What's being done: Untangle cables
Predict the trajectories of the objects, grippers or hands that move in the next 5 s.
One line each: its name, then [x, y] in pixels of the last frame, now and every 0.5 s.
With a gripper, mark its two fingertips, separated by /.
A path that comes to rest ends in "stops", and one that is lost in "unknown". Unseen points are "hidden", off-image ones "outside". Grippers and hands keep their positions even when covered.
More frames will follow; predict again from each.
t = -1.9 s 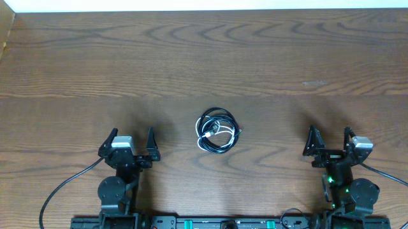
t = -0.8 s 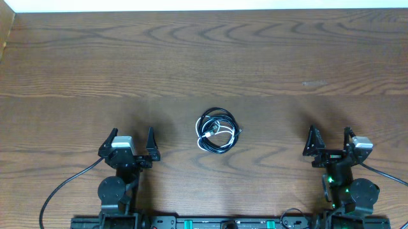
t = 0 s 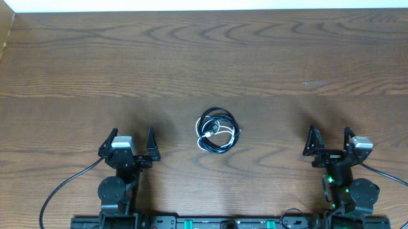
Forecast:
white cable: [215, 133] [215, 133] [215, 133] [215, 133] [215, 133] [215, 133] [216, 133] [217, 134] [219, 126] [220, 124] [225, 132]
long black cable: [219, 130] [219, 130] [219, 130] [219, 130] [219, 130] [219, 130] [219, 131] [220, 132] [223, 125] [225, 122] [230, 130]
short black cable: [218, 130] [218, 130] [218, 130] [218, 130] [218, 130] [218, 130] [219, 131] [220, 132] [222, 125] [225, 122] [229, 130]
robot's left gripper: [117, 129]/[150, 129] [130, 128]/[161, 131] [144, 114]/[174, 117] [171, 135]/[192, 136] [166, 122]/[193, 127] [186, 133]/[206, 137] [198, 133]/[216, 139] [206, 133]/[209, 134] [207, 118]/[208, 119] [207, 117]/[209, 118] [218, 124]/[219, 125]
robot's right gripper: [312, 126]/[344, 129] [305, 127]/[336, 124] [301, 101]/[327, 94] [273, 121]/[296, 119] [257, 121]/[289, 111] [253, 122]/[282, 112] [252, 125]/[278, 116] [251, 126]/[279, 117] [255, 124]/[277, 117] [239, 126]/[256, 113] [239, 120]/[242, 117]

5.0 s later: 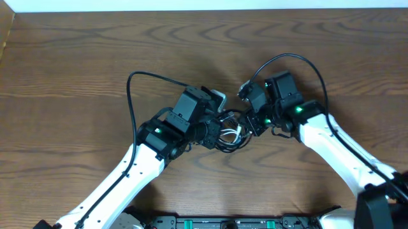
white cable: [225, 132] [228, 122] [232, 122] [215, 127] [209, 127] [206, 129] [203, 132] [203, 131] [203, 131] [203, 127] [200, 129]
long black cable: [230, 130] [252, 120] [260, 119] [241, 114] [234, 114] [232, 119] [230, 125] [230, 123] [231, 120] [232, 120] [233, 122]
short black cable: [229, 130] [240, 122] [243, 121] [226, 116] [219, 116] [214, 119] stops
robot's left gripper: [218, 124]/[219, 125] [199, 125]/[200, 125] [185, 124]/[186, 125] [177, 125]/[178, 125] [180, 114]/[202, 121] [108, 125]/[135, 116] [107, 138]/[131, 122] [127, 134]/[154, 127] [129, 132]/[156, 127] stops
robot's right gripper: [239, 120]/[242, 117] [281, 118]/[281, 118] [290, 122]/[290, 122] [255, 118]/[273, 115] [248, 135]/[271, 126] [239, 136]/[265, 124] [216, 102]/[237, 93] [199, 137]/[216, 117] [194, 127]/[211, 109] [198, 117]/[218, 109] [191, 124]/[209, 118]

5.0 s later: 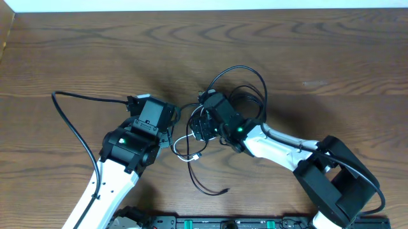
white cable: [200, 129] [198, 134] [202, 135] [205, 124] [247, 107] [316, 89] [345, 92] [384, 110] hidden hidden hidden
long black cable: [233, 122] [234, 125] [235, 126] [235, 126] [234, 126] [235, 127] [242, 129] [248, 131] [251, 131] stops
short black cable: [212, 121] [212, 124] [212, 124] [213, 123] [214, 123] [215, 123] [219, 127] [222, 128] stops
robot's right gripper: [191, 124]/[209, 118] [204, 127]/[215, 123] [212, 126]/[212, 126] [211, 115]/[211, 115] [270, 71]/[270, 71] [393, 66]/[393, 66] outside outside outside outside outside

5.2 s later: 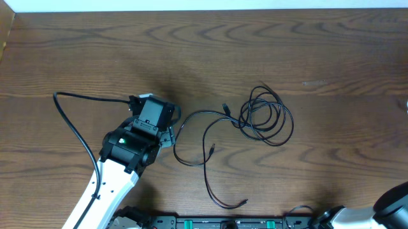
white cable: [407, 106] [406, 137] [402, 145] [395, 142] [396, 139] [396, 136] hidden hidden hidden hidden hidden
robot's left gripper: [136, 130]/[163, 126] [149, 120]/[176, 117] [162, 127]/[187, 126] [163, 126]/[188, 126] [163, 125]/[189, 125] [164, 124]/[189, 124] [164, 124]/[189, 124] [164, 123]/[189, 124] stops
robot's right gripper: outside outside [404, 111]/outside [398, 120]/[407, 150] outside outside outside outside outside [351, 72]/[370, 93] [268, 98]/[291, 89]

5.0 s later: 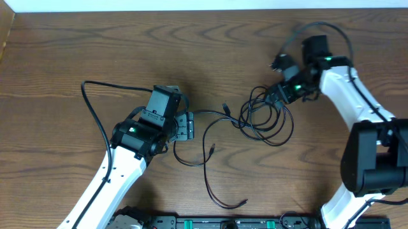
long black cable: [252, 132] [252, 132] [251, 134] [248, 120] [268, 82] [261, 109] [255, 116] [254, 122] [253, 128] [261, 111] [273, 80]
short black cable: [224, 128] [224, 128] [224, 128] [226, 123] [242, 103] [236, 109] [231, 114] [231, 114] [231, 114] [234, 110] [239, 102]
robot's right gripper: [266, 99]/[288, 88] [262, 102]/[273, 88] [265, 107]/[269, 102] [268, 81]/[268, 81] [293, 50]/[293, 50] [274, 90]/[274, 90] [258, 108]/[258, 108] [266, 142]/[266, 142] [234, 138]/[234, 138] [247, 67]/[247, 67] outside

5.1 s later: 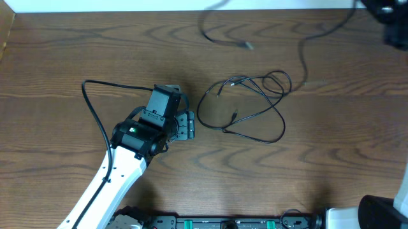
long black cable: [275, 73] [293, 75] [302, 75] [301, 82] [295, 92] [289, 102] [283, 103] [279, 104] [234, 105] [226, 120] [219, 135]
short black cable: [240, 101] [240, 102] [239, 102] [225, 112] [203, 127] [180, 143] [152, 164] [133, 167] [144, 160] stops
robot's left gripper: [165, 119]/[191, 120] [169, 121]/[192, 124] [214, 127]/[235, 144] [231, 115]/[247, 130] [229, 127]/[230, 128] [147, 121]/[149, 123] [98, 148]/[100, 148] [106, 147]/[108, 148] [126, 131]/[128, 132] [130, 131]/[132, 132] [130, 131]/[132, 132]
robot's right gripper: outside outside outside outside outside outside outside outside [266, 7]/[266, 7] [239, 48]/[239, 48] [276, 91]/[276, 91]

